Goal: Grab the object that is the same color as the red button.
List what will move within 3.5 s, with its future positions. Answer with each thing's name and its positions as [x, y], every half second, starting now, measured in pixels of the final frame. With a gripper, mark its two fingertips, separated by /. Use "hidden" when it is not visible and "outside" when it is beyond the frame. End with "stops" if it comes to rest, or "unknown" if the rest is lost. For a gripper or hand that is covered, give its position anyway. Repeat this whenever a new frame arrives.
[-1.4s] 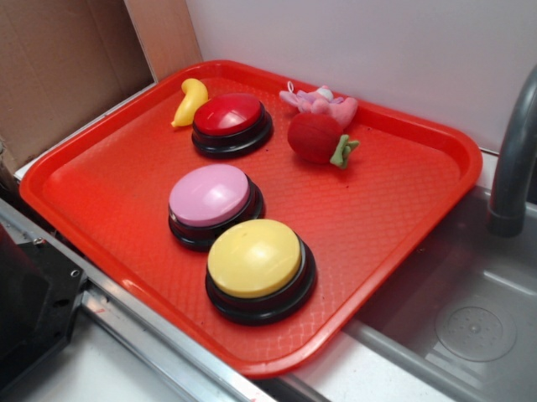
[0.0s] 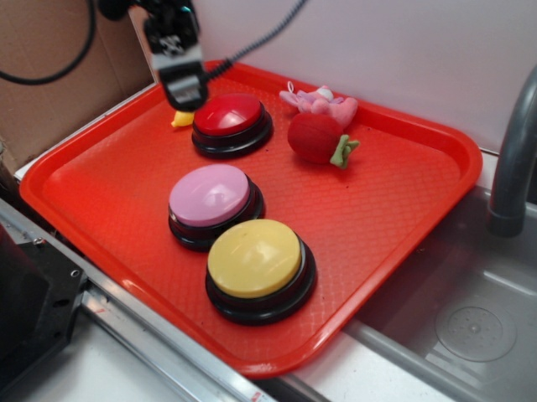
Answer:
red plush strawberry: [321, 139] [321, 139] [320, 139] [320, 138] [319, 137] [319, 137] [286, 99] [188, 32]
robot's right gripper: [205, 52]/[214, 97] [289, 103]/[292, 146] [301, 106]/[307, 145] [303, 119]/[322, 158] [303, 123]/[324, 157] [306, 127]/[321, 150] [280, 113]/[298, 132] [174, 23]/[200, 29]

